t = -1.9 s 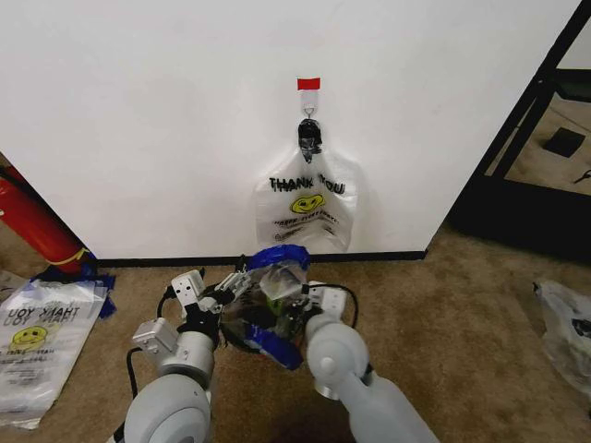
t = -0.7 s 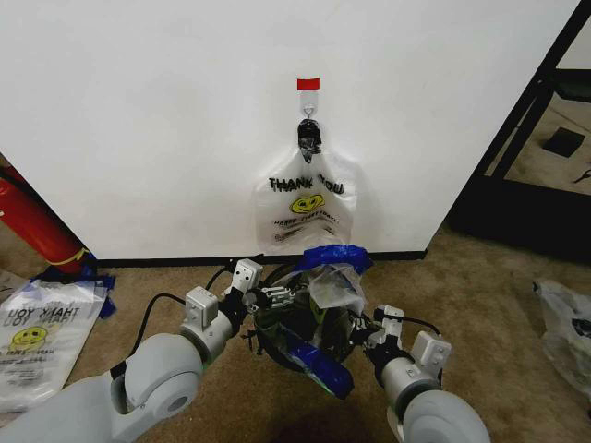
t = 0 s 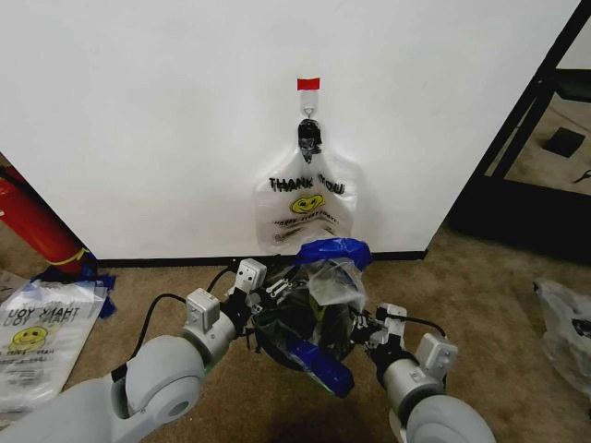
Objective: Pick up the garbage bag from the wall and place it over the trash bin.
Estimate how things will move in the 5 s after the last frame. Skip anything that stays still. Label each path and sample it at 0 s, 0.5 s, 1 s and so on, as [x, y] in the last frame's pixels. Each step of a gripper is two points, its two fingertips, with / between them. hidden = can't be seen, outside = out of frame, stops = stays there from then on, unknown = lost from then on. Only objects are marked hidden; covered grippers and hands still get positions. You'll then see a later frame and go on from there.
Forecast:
clear plastic bag with blue handles: [312, 314] [311, 316] [306, 320] [300, 322] [302, 322] [308, 312] [327, 289] [336, 288] [338, 292] [334, 292] [332, 293]
black and red trash bin: [304, 317] [303, 323] [300, 328] [299, 328] [300, 324] [307, 309] [326, 285] [335, 282] [337, 286] [333, 287] [331, 288]
robot's left gripper: [278, 256]/[297, 266] [289, 263]/[289, 263] [275, 256]/[275, 256] [251, 270]/[251, 270] [245, 279]/[245, 279] [242, 255]/[257, 262] [250, 296]/[288, 296] [297, 337]/[326, 328] [309, 332]/[327, 320] [324, 334]/[334, 329] [335, 335]/[339, 334]
robot's right gripper: [352, 307]/[351, 307] [352, 310]/[351, 310] [348, 317]/[347, 317] [344, 315]/[343, 315] [347, 309]/[346, 309] [351, 302]/[350, 302] [371, 289]/[370, 289] [380, 289]/[379, 288] [379, 293]/[378, 292] [377, 295]/[376, 294] [375, 296]/[374, 295]

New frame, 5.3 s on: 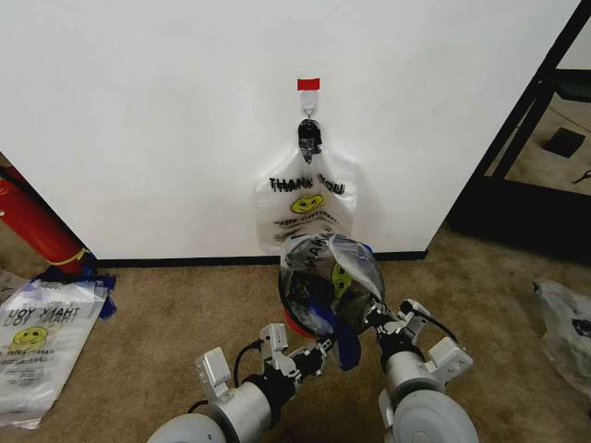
clear plastic bag with blue handles: [332, 293] [332, 293] [332, 293] [331, 291] [337, 285] [338, 281] [335, 280] [330, 281] [333, 280] stops
black and red trash bin: [331, 288] [330, 288] [330, 287] [329, 285] [335, 277] [335, 274] [333, 278] [330, 282] [333, 280] [337, 278] [338, 278]
robot's left gripper: [335, 336]/[335, 336] [329, 338]/[340, 334] [337, 335]/[344, 332] [338, 335]/[338, 335] [308, 342]/[309, 342] [302, 333]/[302, 333] [298, 330]/[298, 330] [293, 334]/[293, 334] [279, 337]/[286, 334] [219, 317]/[247, 308] [245, 253]/[288, 263]

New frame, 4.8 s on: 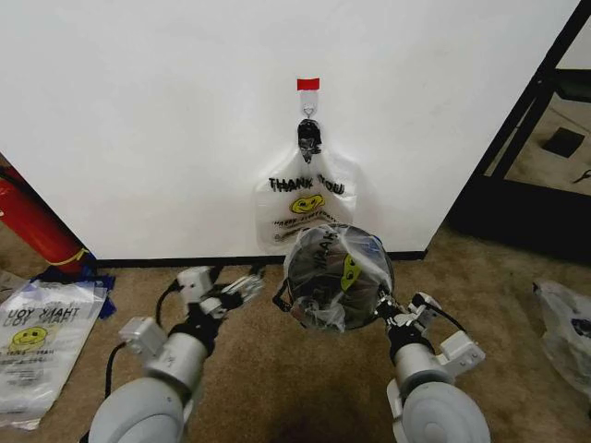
clear plastic bag with blue handles: [339, 278] [335, 280] [331, 281] [333, 281] [334, 281] [335, 281] [334, 281] [329, 278] [325, 276] stops
black and red trash bin: [339, 277] [336, 280] [331, 281] [333, 281] [335, 281] [336, 281] [335, 281] [330, 280] [326, 278] stops
robot's left gripper: [229, 262]/[266, 258] [256, 253]/[296, 273] [261, 244]/[286, 258] [274, 254]/[301, 271] [278, 255]/[295, 265] [281, 254]/[291, 261] [287, 259]/[287, 259] [265, 252]/[265, 253] [279, 264]/[279, 264] [263, 263]/[281, 270] [234, 260]/[268, 272]
robot's right gripper: [383, 287]/[382, 287] [380, 285]/[379, 285] [374, 285]/[374, 284] [377, 286]/[377, 286] [379, 286]/[379, 285] [379, 286]/[378, 285] [378, 287]/[377, 286] [375, 286]/[374, 285] [369, 284]/[368, 283] stops

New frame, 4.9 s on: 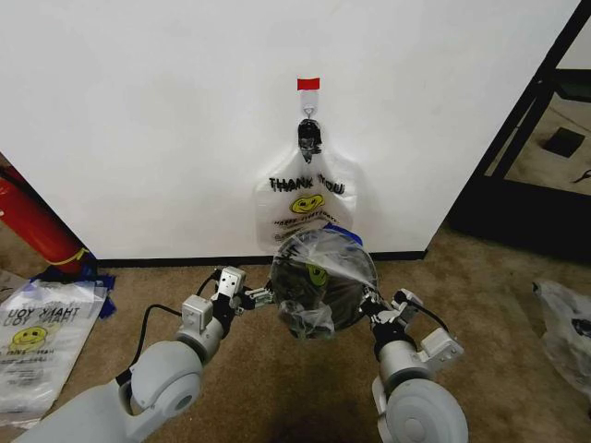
clear plastic bag with blue handles: [324, 281] [320, 281] [322, 279] [314, 273] [307, 277] [304, 282] [306, 284] [303, 285] [299, 296] [293, 298] [296, 288]
black and red trash bin: [324, 281] [322, 281] [322, 281] [314, 277] [307, 281] [304, 285] [306, 287] [304, 289] [302, 300] [295, 303] [295, 301]
robot's left gripper: [240, 262]/[273, 274] [204, 248]/[240, 259] [230, 225]/[267, 236] [293, 206]/[328, 211] [291, 208]/[324, 213] [296, 214]/[318, 219] [306, 221]/[311, 222] [309, 217]/[310, 217] [325, 233]/[325, 233] [335, 235]/[335, 235] [321, 210]/[339, 218]
robot's right gripper: [367, 283]/[367, 282] [365, 281]/[364, 281] [364, 281]/[364, 280] [356, 264]/[355, 264] [349, 265]/[349, 265] [347, 270]/[346, 269] [350, 269]/[349, 269] [346, 271]/[345, 271] [338, 275]/[338, 275] stops

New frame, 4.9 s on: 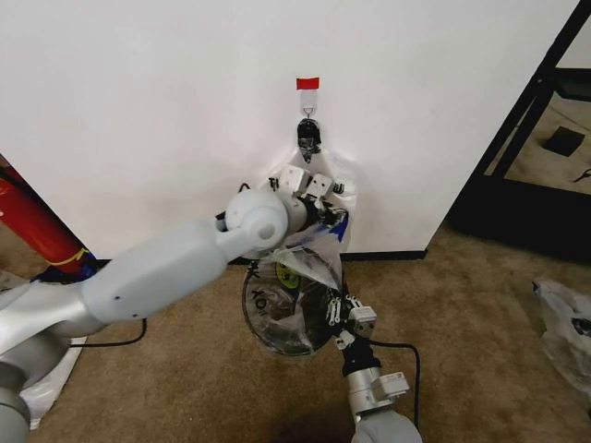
clear plastic bag with blue handles: [295, 288] [296, 289] [317, 276] [313, 276] [310, 276] [307, 277] [304, 278] [301, 280] [300, 283] [296, 285] [292, 287]
black and red trash bin: [295, 302] [295, 298] [315, 281] [312, 282] [309, 283] [305, 284] [303, 287] [300, 289] [299, 290] [296, 292] [292, 293]
robot's left gripper: [328, 206]/[344, 213] [311, 197]/[344, 210] [265, 228]/[299, 237] [296, 264]/[309, 268] [299, 272]/[300, 272] [305, 276]/[305, 276] [309, 283]/[309, 283] [318, 285]/[318, 285] [329, 287]/[329, 287] [322, 286]/[322, 286] [317, 282]/[317, 282]
robot's right gripper: [334, 275]/[333, 276] [337, 274]/[336, 274] [357, 266]/[356, 265] [354, 264]/[353, 264] [348, 263]/[347, 263] [344, 264]/[343, 264] [340, 266]/[339, 266] [339, 267]/[338, 267] [338, 269]/[337, 269] [337, 270]/[336, 270] [335, 273]/[334, 273]

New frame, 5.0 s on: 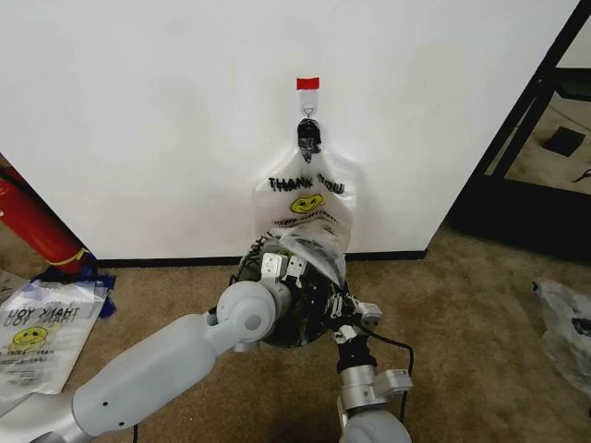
clear plastic bag with blue handles: [292, 287] [287, 279] [284, 286] [285, 283] [285, 281] [283, 280] [288, 278] [304, 285] [311, 299] [300, 305] [304, 309]
black and red trash bin: [292, 293] [285, 286] [284, 293] [284, 289] [283, 285] [281, 284] [286, 281] [303, 289] [310, 310] [300, 315] [303, 317]
robot's left gripper: [317, 282]/[317, 282] [306, 279]/[306, 279] [292, 274]/[292, 274] [288, 274]/[288, 274] [289, 288]/[289, 288] [288, 278]/[288, 278] [292, 264]/[292, 264] [301, 267]/[301, 267] [309, 240]/[309, 240] [246, 246]/[246, 246] [238, 247]/[244, 247]
robot's right gripper: [335, 273]/[334, 273] [333, 263]/[332, 263] [328, 268]/[328, 268] [334, 260]/[334, 260] [328, 262]/[328, 262] [329, 262]/[328, 262] [330, 261]/[329, 261] [341, 269]/[341, 269] [353, 286]/[352, 285] [335, 286]/[335, 286] [341, 290]/[336, 288]

